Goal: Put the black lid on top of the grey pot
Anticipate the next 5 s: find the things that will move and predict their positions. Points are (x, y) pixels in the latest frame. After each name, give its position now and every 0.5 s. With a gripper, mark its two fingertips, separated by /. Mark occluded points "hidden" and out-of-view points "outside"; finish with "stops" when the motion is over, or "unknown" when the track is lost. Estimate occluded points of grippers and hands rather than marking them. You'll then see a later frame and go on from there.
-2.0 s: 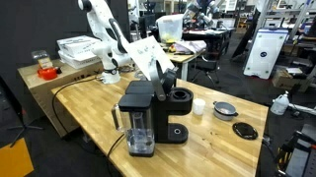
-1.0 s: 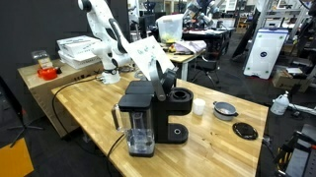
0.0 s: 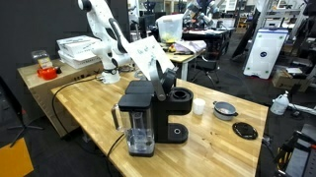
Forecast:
gripper: (295, 48)/(303, 50) (283, 73)/(286, 78) (282, 72)/(285, 77) (278, 72)/(280, 77) (263, 84)/(262, 90) (251, 87)/(247, 91) (251, 87)/(247, 91) (251, 101)/(245, 103) (251, 110)/(245, 113) (250, 109)/(244, 113) (253, 118)/(248, 124)

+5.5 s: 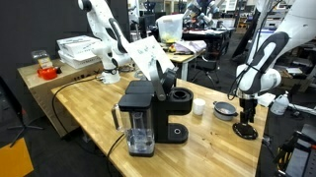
black lid: (245, 131) (245, 131) (245, 131) (245, 131) (245, 131) (245, 131) (245, 130) (244, 125) (247, 118) (251, 117) (248, 111)
gripper: (251, 122)/(246, 129) (251, 124)/(246, 130) (251, 124)/(246, 131) (251, 123)/(246, 130) (250, 124)/(246, 131) (249, 126)/(246, 132) (248, 127)/(247, 130) (247, 123)/(246, 126) (249, 114)/(247, 116) (256, 114)/(254, 117) (251, 107)/(249, 109)

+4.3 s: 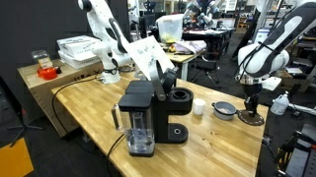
black lid: (251, 118) (251, 115) (242, 103) (236, 104) (230, 105) (226, 107) stops
gripper: (254, 114)/(252, 116) (254, 111)/(252, 114) (246, 100)/(244, 102) (235, 99)/(233, 101) (231, 100)/(229, 102) (230, 103)/(228, 105) (227, 103)/(226, 105) (230, 103)/(228, 105) stops

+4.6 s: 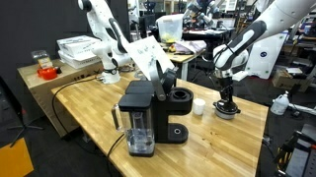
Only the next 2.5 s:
gripper: (231, 102)/(227, 105) (231, 102)/(227, 105) (228, 97)/(223, 102) (235, 98)/(230, 104) (242, 106)/(236, 110) (248, 108)/(241, 111)

